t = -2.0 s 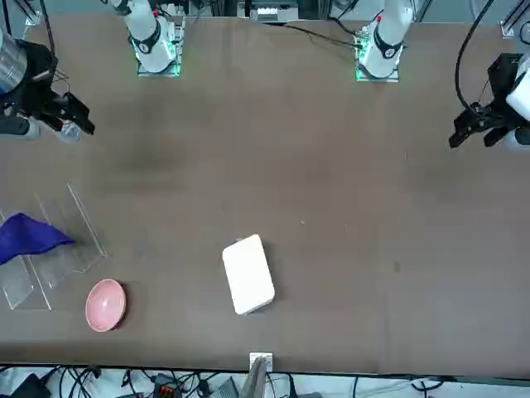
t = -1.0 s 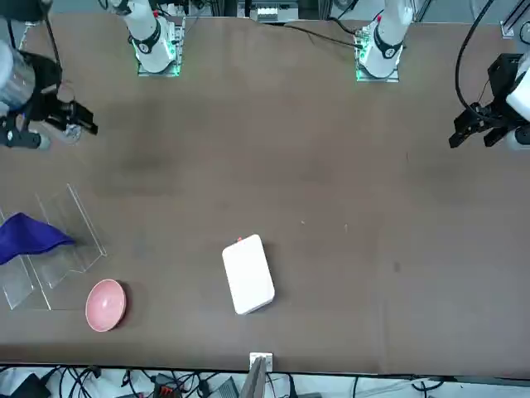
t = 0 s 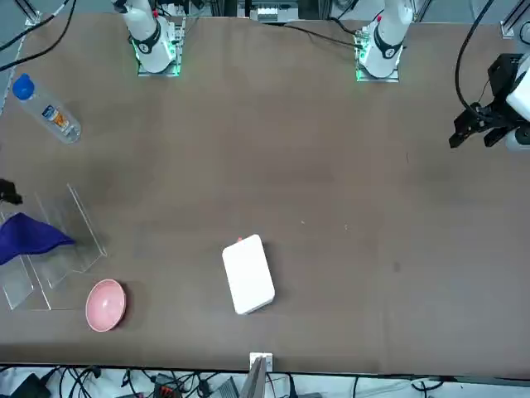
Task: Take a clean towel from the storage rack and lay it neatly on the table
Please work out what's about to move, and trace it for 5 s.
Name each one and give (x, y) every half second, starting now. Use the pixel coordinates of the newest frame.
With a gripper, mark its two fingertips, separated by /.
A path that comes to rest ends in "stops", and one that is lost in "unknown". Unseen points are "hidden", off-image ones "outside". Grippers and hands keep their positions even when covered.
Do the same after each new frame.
purple towel: (25, 237) (25, 237) (25, 237) (25, 237) (25, 237) (25, 237) (25, 237) (48, 224) (78, 208) (111, 191) (149, 175)
left gripper: (22, 203)/(2, 201) (12, 214)/(2, 211) outside outside outside outside outside outside outside (90, 180)/(88, 185) (130, 162)/(129, 167)

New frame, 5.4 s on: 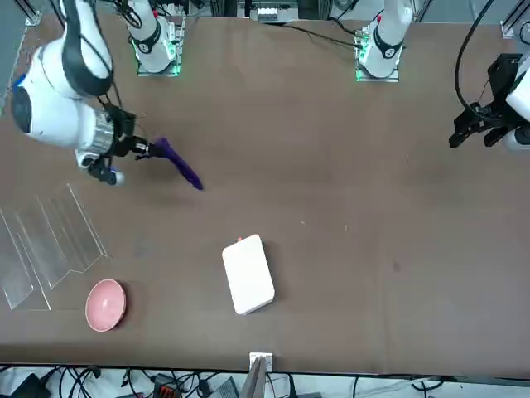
purple towel: (177, 163) (165, 170) (152, 177) (145, 182) stops
left gripper: (161, 148)/(159, 153) (145, 168)/(143, 172) (130, 188)/(127, 191) (117, 206)/(113, 210) (113, 211)/(110, 215) (123, 209)/(119, 214) (123, 207)/(119, 212) (119, 203)/(116, 207) (118, 200)/(116, 205) (117, 199)/(114, 204) (122, 190)/(120, 195)

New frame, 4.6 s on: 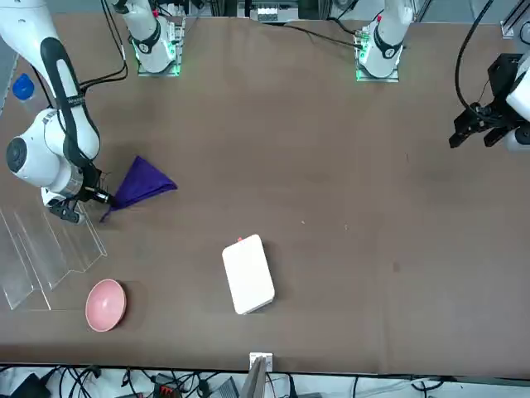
purple towel: (143, 183) (143, 184) (142, 185) (144, 182) (151, 167) (152, 167) stops
left gripper: (116, 199)/(113, 204) (124, 187)/(122, 191) (133, 175)/(131, 179) (156, 150)/(154, 154) (161, 121)/(160, 126) (167, 124)/(166, 129) (167, 139)/(166, 145) (171, 153)/(168, 158) (174, 166)/(170, 172) (176, 174)/(172, 180) (178, 177)/(173, 182)

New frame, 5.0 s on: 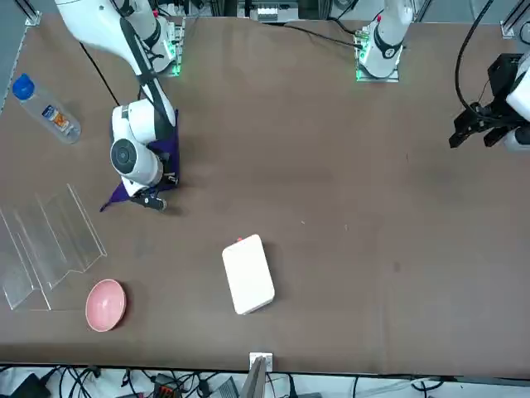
left gripper: (178, 177)/(173, 182) (179, 179)/(174, 184) (180, 180)/(175, 184) (180, 181)/(176, 184) (181, 182)/(176, 185) (181, 184)/(176, 187) (181, 184)/(176, 187) (180, 184)/(176, 187) (174, 180)/(171, 183) (162, 172)/(159, 175) (151, 164)/(147, 167)

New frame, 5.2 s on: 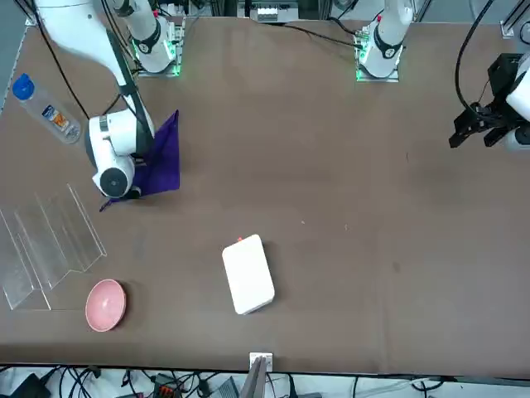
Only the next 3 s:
purple towel: (152, 163) (149, 159) (146, 156) stops
left gripper: (145, 160)/(142, 163) (131, 144)/(128, 147) (124, 135)/(120, 138) (115, 130)/(112, 133) (115, 130)/(109, 133) (106, 143)/(101, 147) (96, 155)/(93, 161)

